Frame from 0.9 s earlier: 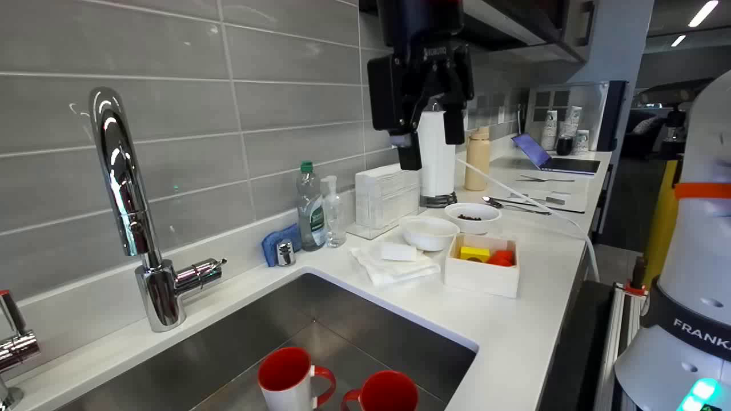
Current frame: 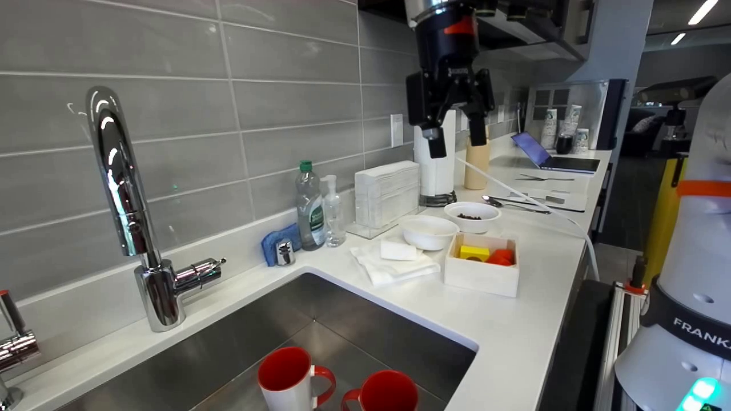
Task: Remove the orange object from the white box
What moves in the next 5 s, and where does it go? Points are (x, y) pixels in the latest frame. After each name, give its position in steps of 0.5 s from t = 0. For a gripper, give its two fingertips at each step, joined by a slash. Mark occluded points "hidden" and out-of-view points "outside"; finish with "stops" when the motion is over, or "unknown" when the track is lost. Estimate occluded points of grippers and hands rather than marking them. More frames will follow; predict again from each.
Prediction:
gripper: (478, 147)/(441, 159) (522, 169)/(494, 181) (526, 196)/(497, 207) (521, 216)/(492, 227) (527, 235)/(499, 248) (521, 245)/(495, 259) (512, 250)/(497, 258) (512, 247)/(494, 257) (505, 245)/(487, 255) (500, 246)/(483, 257) (500, 248)/(484, 259)

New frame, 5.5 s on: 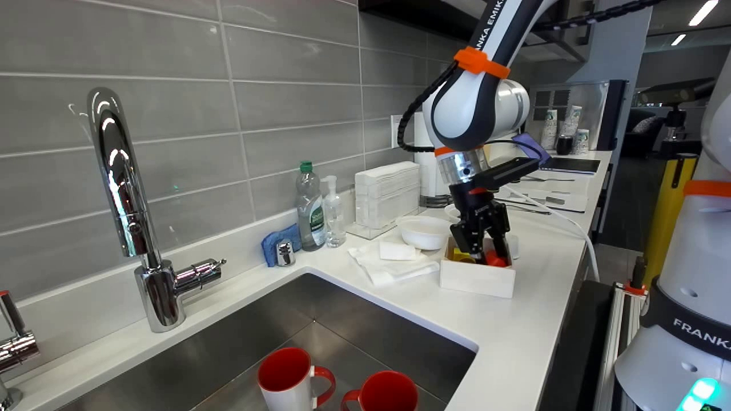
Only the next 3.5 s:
round orange object: (492, 267) (491, 267) (490, 266) (484, 235) (476, 204) (480, 215) (476, 231) (468, 240)
gripper: (501, 256)/(485, 268) (496, 263)/(489, 269) (495, 263)/(491, 266) (489, 230)/(485, 233) (478, 195)/(473, 197) (491, 213)/(486, 215) (489, 217)/(473, 222) unknown

